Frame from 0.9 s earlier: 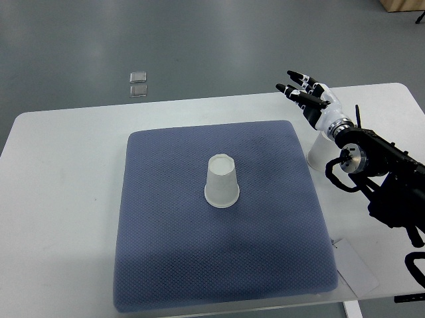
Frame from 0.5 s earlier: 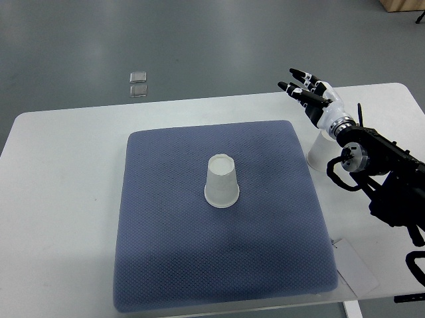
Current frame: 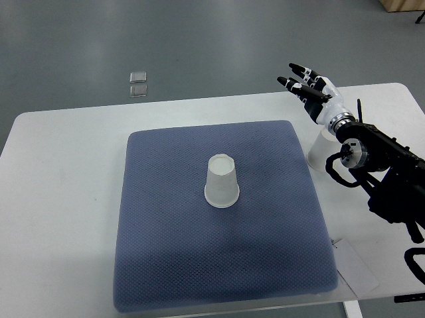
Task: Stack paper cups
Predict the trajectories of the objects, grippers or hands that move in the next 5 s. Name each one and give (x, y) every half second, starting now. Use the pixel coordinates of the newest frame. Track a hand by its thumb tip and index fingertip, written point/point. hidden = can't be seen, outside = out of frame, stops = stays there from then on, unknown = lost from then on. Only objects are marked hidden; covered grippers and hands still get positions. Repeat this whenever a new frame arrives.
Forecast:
white paper cup: (325, 150) (325, 150) (325, 150) (325, 150) (325, 150) (325, 150) (325, 150) (325, 150) (325, 149) (322, 136) (260, 109)
white and black robot hand: (278, 79)/(290, 65) (279, 79)/(291, 66) (286, 79)/(296, 63) (310, 94)/(312, 66) (329, 133)/(318, 89) (332, 143)/(320, 101) (333, 149)/(321, 109) (331, 151)/(319, 111) (332, 154)/(320, 119) (327, 137)/(326, 105) (269, 110)/(259, 69)

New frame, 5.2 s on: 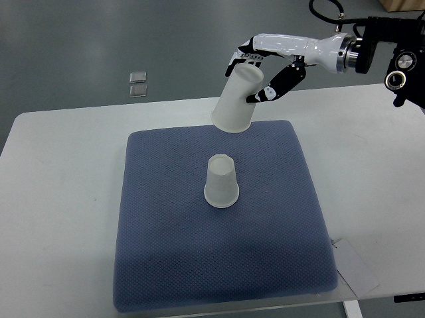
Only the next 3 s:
white paper cup: (236, 99) (225, 127) (224, 140) (223, 151) (224, 155) (221, 178) (221, 178)
white and black robot hand: (247, 100)/(234, 56) (235, 127)/(218, 83) (234, 140)/(215, 99) (234, 152)/(211, 114) (240, 153)/(204, 120) (244, 147)/(209, 111) (274, 104)/(268, 77)

